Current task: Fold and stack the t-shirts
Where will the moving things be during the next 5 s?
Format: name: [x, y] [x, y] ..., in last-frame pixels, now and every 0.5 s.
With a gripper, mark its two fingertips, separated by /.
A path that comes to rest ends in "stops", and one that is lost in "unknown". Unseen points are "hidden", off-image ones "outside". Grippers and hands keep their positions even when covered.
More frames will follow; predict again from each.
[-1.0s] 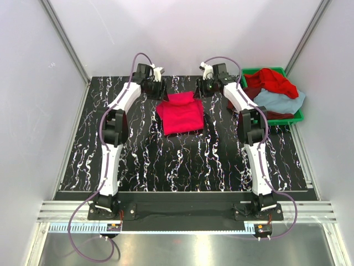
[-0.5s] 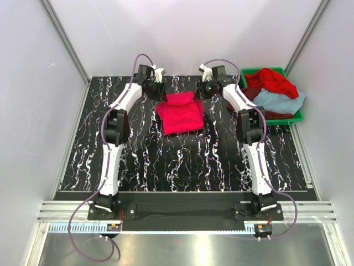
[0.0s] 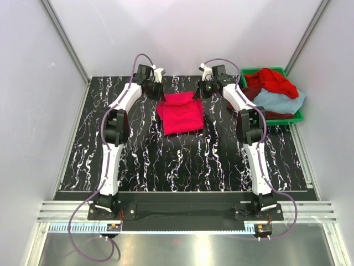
crimson folded t-shirt: [180, 114] [180, 109] [180, 112] [179, 118] [180, 120] [181, 120] [179, 114] [179, 110] [179, 108] [179, 105] [179, 104]
robot's left gripper: [165, 100]/[165, 100] [162, 88]/[162, 88] [160, 97]/[160, 97] [159, 112]/[159, 112] [160, 132]/[160, 132] [162, 111]/[162, 111] [162, 100]/[162, 100] [163, 97]/[163, 97] [153, 90]/[163, 89] [150, 98]/[161, 96] [153, 99]/[163, 95]
robot's right gripper: [194, 98]/[194, 98] [194, 90]/[194, 90] [199, 91]/[199, 91] [203, 116]/[203, 116] [203, 123]/[203, 123] [193, 107]/[193, 107] [195, 97]/[195, 97] [194, 96]/[194, 96] [192, 92]/[201, 90] [193, 97]/[201, 97] [192, 102]/[200, 103]

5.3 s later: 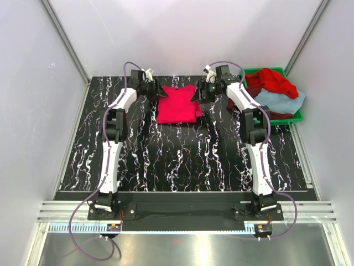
crimson folded t-shirt: [179, 104] [160, 107] [142, 110] [115, 113] [103, 111] [101, 109] stops
robot's left gripper: [163, 98]/[168, 96] [165, 101]/[165, 101] [126, 102]/[126, 102] [100, 106]/[100, 106] [88, 104]/[88, 104] [88, 103]/[88, 103] [85, 101]/[85, 101] [79, 99]/[94, 99] [101, 82]/[119, 83] [123, 89]/[140, 90] [118, 93]/[136, 94]
robot's right gripper: [191, 102]/[199, 103] [190, 104]/[198, 104] [198, 97]/[206, 98] [201, 97]/[209, 98] [202, 98]/[210, 98] [202, 99]/[211, 99] [202, 99]/[211, 100] [203, 100]/[211, 101] [206, 94]/[215, 94] [234, 86]/[253, 86] [250, 97]/[271, 97]

